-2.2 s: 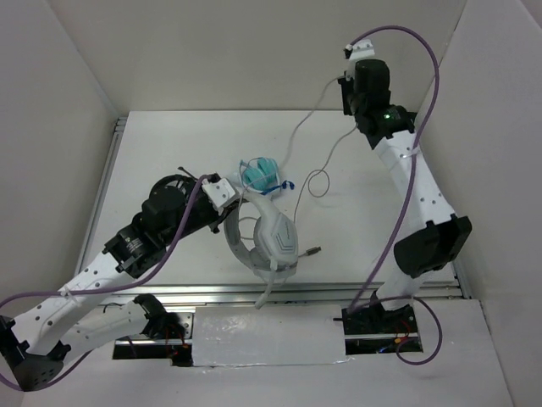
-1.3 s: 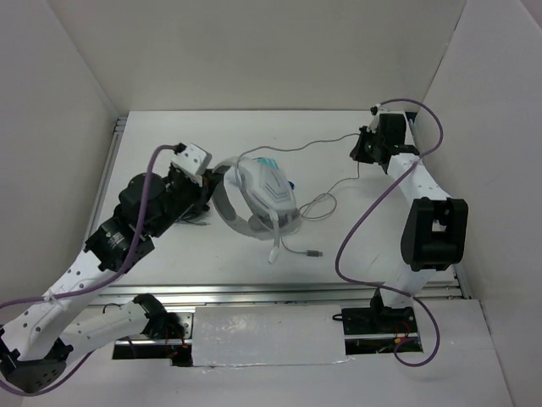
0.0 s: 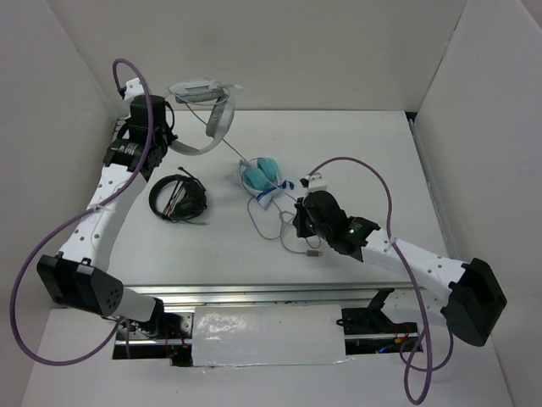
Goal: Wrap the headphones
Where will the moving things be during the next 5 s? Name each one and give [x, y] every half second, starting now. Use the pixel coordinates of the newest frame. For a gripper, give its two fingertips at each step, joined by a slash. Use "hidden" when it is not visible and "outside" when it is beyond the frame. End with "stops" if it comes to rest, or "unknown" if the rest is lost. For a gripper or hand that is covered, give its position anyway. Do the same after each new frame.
white headset with grey cable: [204, 114] [215, 140] [249, 197] [273, 219] [278, 206] [288, 156] [258, 107] [225, 81] [227, 128] [261, 204] [278, 231]
robot's left gripper: [159, 130]/[159, 130] [171, 151]/[171, 151] [213, 196]/[213, 196] [238, 202]/[238, 202] [245, 184]/[245, 184] [244, 131]/[244, 131] [211, 86]/[211, 86] [170, 73]/[170, 73] [190, 126]/[190, 126] [220, 192]/[220, 192] [248, 215]/[248, 215]
robot's right gripper: [294, 222]/[294, 222] [284, 177]/[284, 177] [283, 147]/[283, 147] [269, 150]/[269, 150] [272, 164]/[275, 161] [254, 175]/[258, 164] [246, 234]/[248, 228] [259, 254]/[259, 254] [293, 203]/[293, 203] [317, 150]/[317, 150] [299, 143]/[299, 143]

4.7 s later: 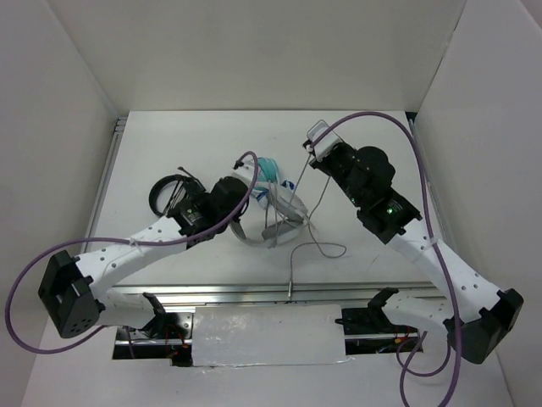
white headset with grey cable: [272, 215] [280, 235] [274, 209] [265, 151] [210, 71] [177, 87] [227, 158] [261, 219] [242, 186] [189, 142] [168, 120]
robot's left gripper: [234, 199]/[234, 199] [246, 216]/[246, 216] [233, 182]/[233, 182] [216, 127]/[216, 127] [152, 70]/[152, 70] [133, 99]/[133, 99] [184, 163]/[184, 163] [229, 212]/[229, 212] [215, 196]/[215, 196] [160, 156]/[160, 156] [139, 139]/[139, 139]
robot's right gripper: [318, 136]/[318, 136] [295, 150]/[295, 150] [271, 165]/[275, 159] [237, 198]/[241, 187] [230, 238]/[230, 238] [255, 240]/[255, 240] [297, 185]/[297, 185] [313, 146]/[313, 146] [316, 160]/[316, 160] [306, 209]/[306, 209] [298, 232]/[298, 232]

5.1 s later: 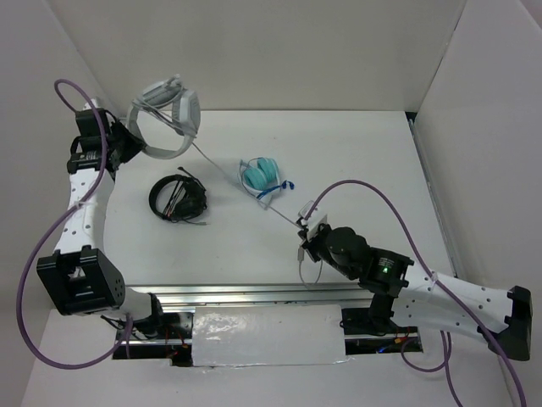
white headset with grey cable: [166, 117] [205, 158] [258, 205] [290, 241] [298, 244] [305, 222] [300, 168] [269, 132] [227, 106] [211, 113] [205, 127]
robot's left gripper: [142, 143]/[142, 143] [172, 170]/[172, 170] [225, 200]/[225, 200] [258, 225]/[258, 225] [262, 223]/[262, 223] [267, 192]/[267, 192] [251, 136]/[251, 136] [210, 113]/[210, 113] [177, 112]/[177, 112] [175, 128]/[175, 128] [170, 141]/[170, 141]
robot's right gripper: [298, 232]/[298, 232] [314, 200]/[314, 200] [327, 158]/[327, 158] [325, 140]/[325, 140] [313, 158]/[313, 158] [284, 174]/[289, 168] [251, 199]/[255, 193] [245, 230]/[245, 230] [264, 243]/[264, 243] [283, 233]/[283, 233] [288, 225]/[288, 225]

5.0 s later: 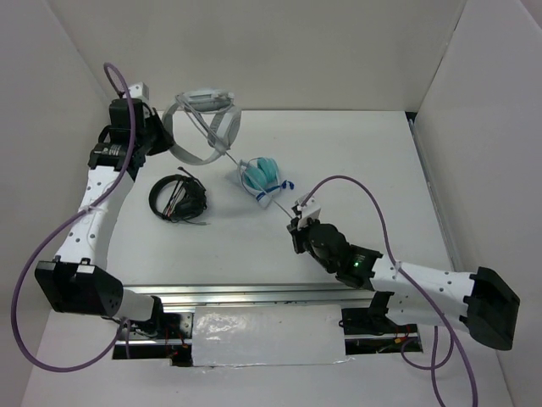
white headset with grey cable: [203, 125] [237, 166] [263, 212] [285, 233] [291, 242] [291, 244] [286, 239] [278, 229] [271, 222] [266, 232] [263, 235]
robot's left gripper: [170, 138]/[170, 138] [196, 174]/[196, 174] [232, 204]/[232, 204] [251, 221]/[251, 221] [260, 227]/[260, 227] [258, 229]/[258, 229] [254, 225]/[254, 225] [242, 217]/[242, 217] [236, 215]/[236, 215] [231, 228]/[231, 228] [230, 236]/[230, 236]
robot's right gripper: [288, 226]/[288, 226] [271, 227]/[271, 227] [262, 203]/[262, 203] [283, 196]/[283, 196] [297, 200]/[299, 197] [294, 203]/[300, 194] [291, 200]/[310, 182] [295, 202]/[313, 187] [303, 203]/[318, 188] [353, 177]/[376, 186] [365, 183]/[388, 198]

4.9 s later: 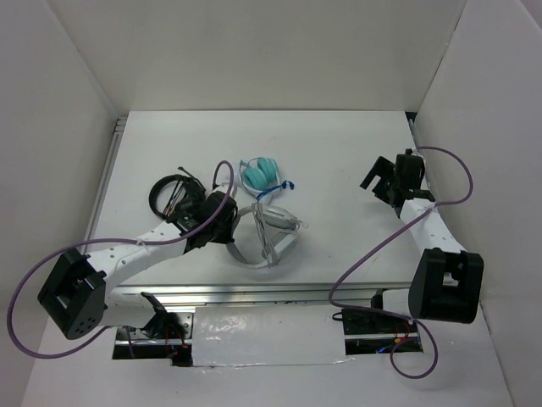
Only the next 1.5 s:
white headset with grey cable: [264, 235] [257, 237] [248, 235] [244, 233]
robot's left gripper: [230, 234]/[230, 234] [224, 243]/[224, 243] [210, 242]/[218, 241] [196, 229]/[223, 223]

